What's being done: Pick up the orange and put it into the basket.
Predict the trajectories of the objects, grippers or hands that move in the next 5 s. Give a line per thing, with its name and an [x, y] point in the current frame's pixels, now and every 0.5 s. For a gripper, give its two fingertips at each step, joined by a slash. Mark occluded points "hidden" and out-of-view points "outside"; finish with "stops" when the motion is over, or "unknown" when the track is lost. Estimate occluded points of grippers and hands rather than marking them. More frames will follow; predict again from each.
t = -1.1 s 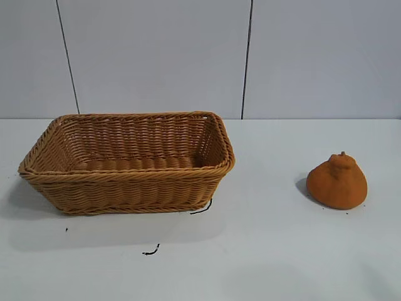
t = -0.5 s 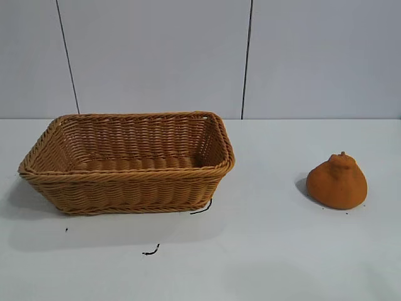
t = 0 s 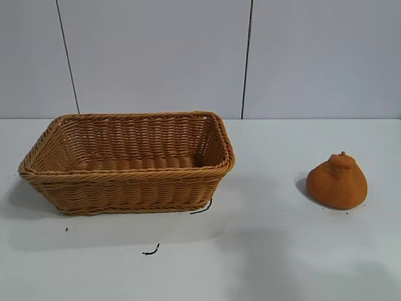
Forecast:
orange with knobby top: [337, 182] [337, 182] [336, 182] [336, 182] [341, 137] [310, 58] [198, 72] [136, 128] [141, 156] [144, 163] [144, 164]
black robot gripper: outside outside outside [319, 186]/[373, 189] [339, 142]/[358, 135] [309, 64]/[324, 55] [198, 79]/[210, 70] [134, 135]/[147, 125] [156, 131]/[181, 123] [200, 72]/[246, 69] [259, 81]/[304, 79]

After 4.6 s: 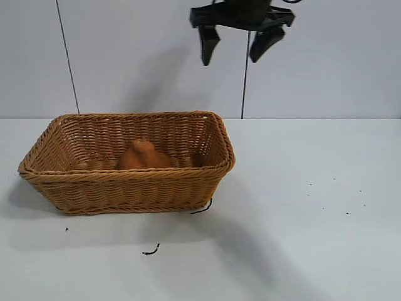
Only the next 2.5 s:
black robot gripper: [206, 65]/[254, 62] [266, 84]/[311, 81] [326, 102]/[369, 100] [360, 112]/[400, 111] outside outside

